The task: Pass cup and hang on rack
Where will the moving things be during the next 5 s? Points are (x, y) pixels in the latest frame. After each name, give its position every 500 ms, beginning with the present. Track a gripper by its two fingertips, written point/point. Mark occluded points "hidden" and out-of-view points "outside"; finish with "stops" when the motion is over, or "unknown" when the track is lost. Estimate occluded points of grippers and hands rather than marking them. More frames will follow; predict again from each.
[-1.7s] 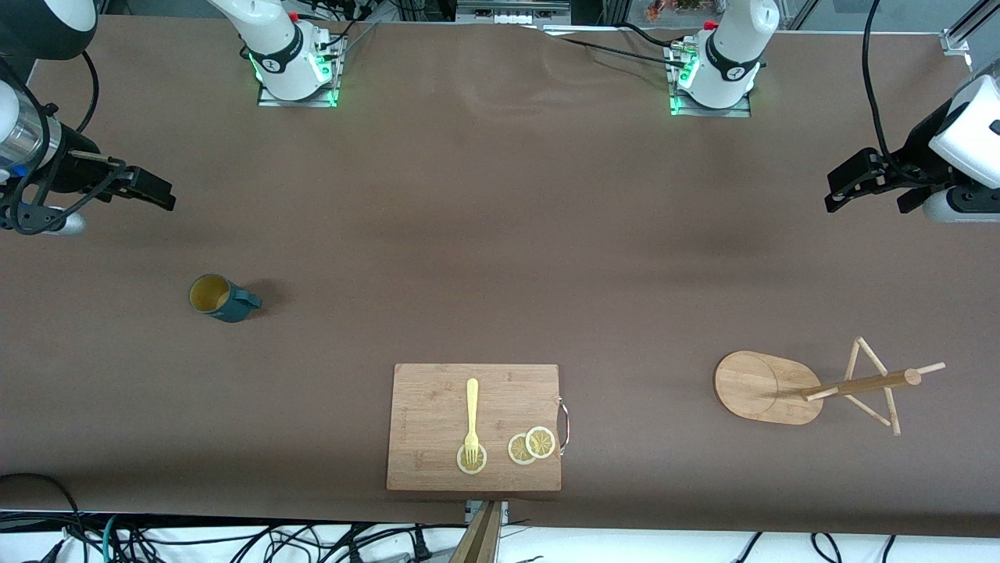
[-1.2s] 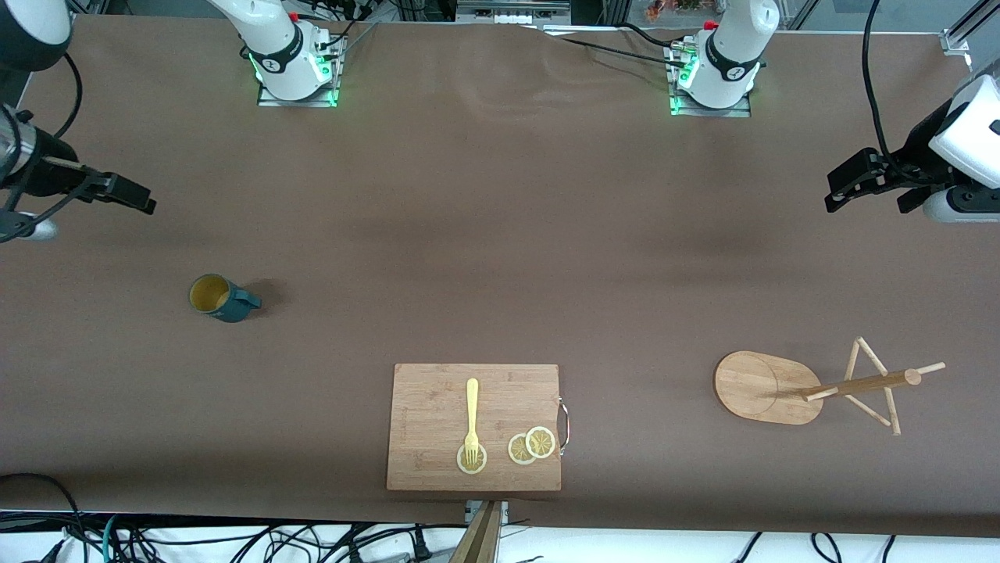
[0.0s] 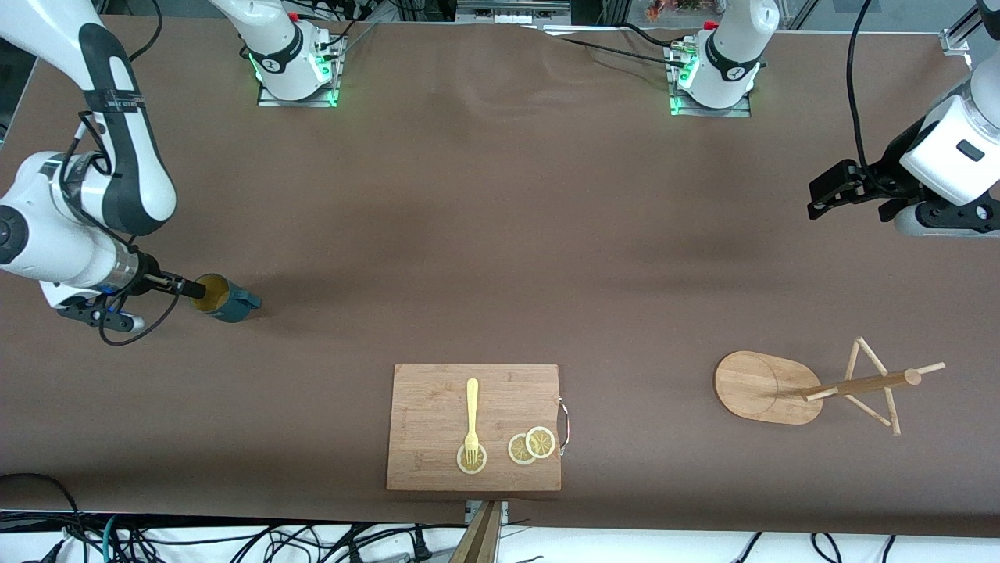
teal mug with yellow interior: (223, 297) (223, 297) (221, 301) (286, 286) (367, 267) (447, 248) (509, 241) (527, 244) stops
robot's left gripper: (812, 212)/(878, 214) (800, 200)/(864, 204) (811, 201)/(876, 203) (821, 203)/(886, 204) (822, 203)/(887, 204) (825, 203)/(890, 204) (826, 203)/(891, 203) (849, 205)/(914, 202) (847, 197)/(913, 196) (779, 213)/(840, 217) (712, 217)/(757, 244)
robot's right gripper: (158, 280)/(199, 292) (177, 289)/(201, 294) (192, 296)/(194, 297) (197, 291)/(200, 291) (278, 257)/(281, 257) (412, 242)/(414, 242) (482, 236)/(485, 236) (502, 241)/(504, 241) (493, 245)/(511, 244) (456, 251)/(501, 251) (313, 257)/(363, 251)

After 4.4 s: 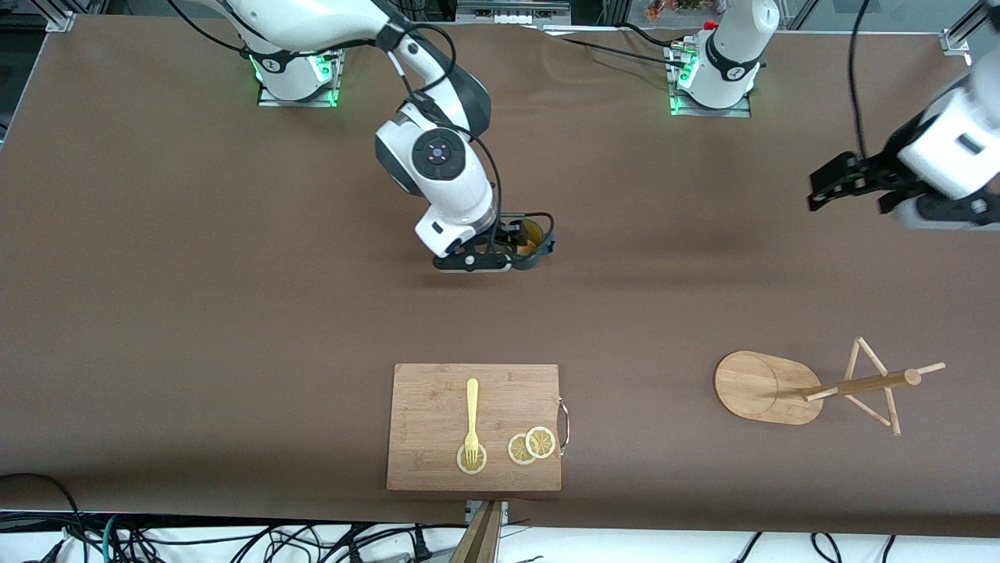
robot's left gripper: (811, 204)/(876, 206) (733, 215)/(784, 236) (666, 210)/(699, 248) (628, 207)/(639, 253) (608, 223)/(610, 268) (588, 224)/(590, 265) (555, 220)/(558, 258) (547, 222)/(549, 259) (541, 225)/(542, 258) stops
robot's right gripper: (471, 249)/(512, 248) (373, 254)/(421, 248) (168, 251)/(223, 245) (112, 236)/(166, 231) (107, 211)/(159, 208) (80, 195)/(134, 200) (78, 194)/(132, 201) (80, 183)/(136, 188) (88, 183)/(143, 188) stops

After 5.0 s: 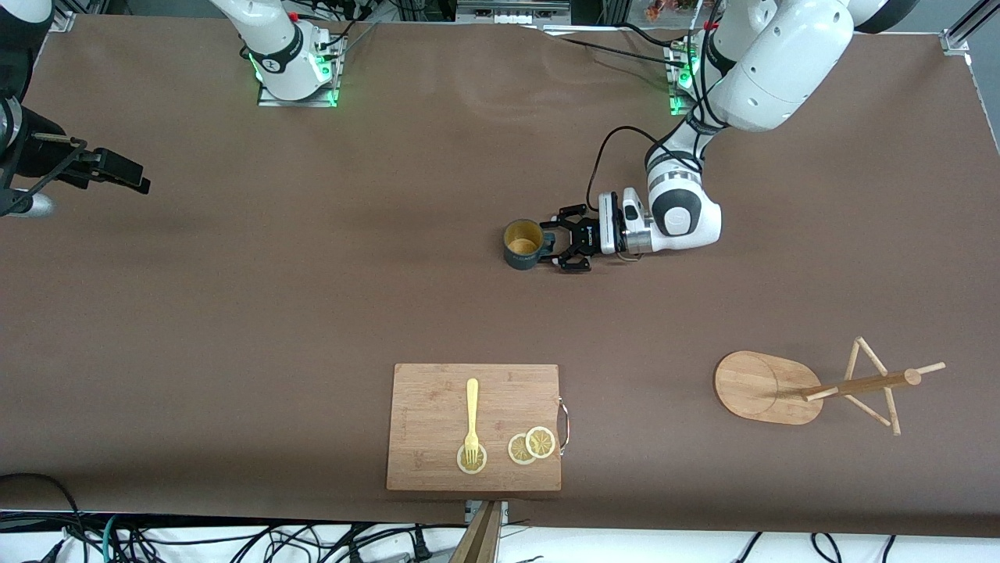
teal mug with yellow interior: (527, 244) (529, 248) (532, 253) (566, 252) (619, 245) (689, 227) (746, 209) (795, 230) (842, 263) (846, 282) (849, 296)
robot's left gripper: (539, 228)/(540, 258) (538, 240)/(538, 251) (545, 248)/(545, 257) (580, 258)/(582, 267) (630, 237)/(633, 246) (708, 208)/(710, 218) (761, 191)/(762, 201) (813, 205)/(811, 214) (867, 242)/(861, 248) (861, 263)/(853, 267) (863, 274)/(855, 277)

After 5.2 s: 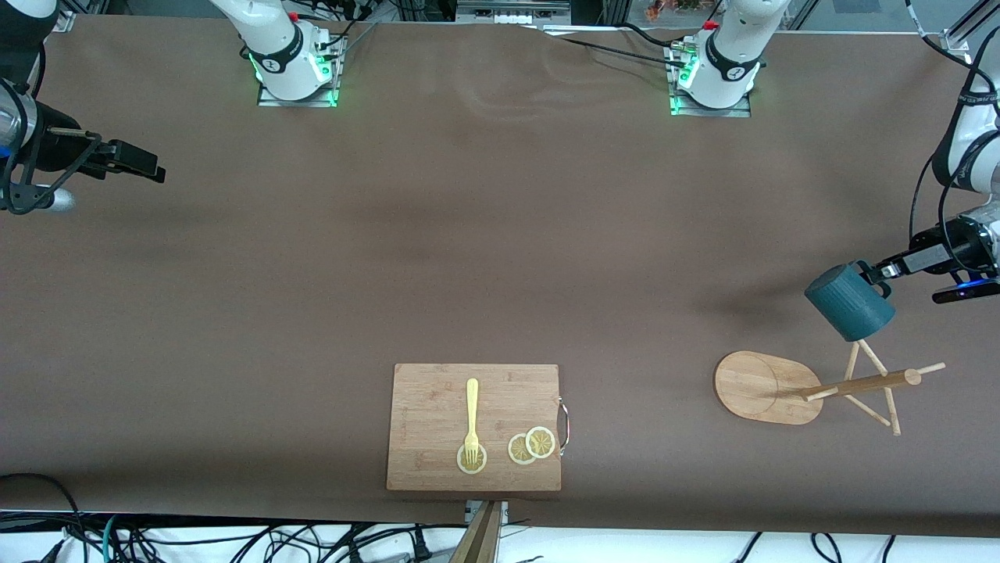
teal mug with yellow interior: (852, 300) (856, 316) (863, 328) (865, 332) (857, 342) (850, 349) stops
robot's left gripper: (866, 279)/(857, 282) (871, 295)/(861, 296) (880, 306)/(870, 307) (879, 310)/(868, 310) (895, 312)/(869, 314) (924, 299)/(881, 307) (943, 248)/(919, 265) (938, 158)/(946, 188) (891, 120)/(931, 138) (863, 133)/(924, 133) (868, 184)/(930, 182)

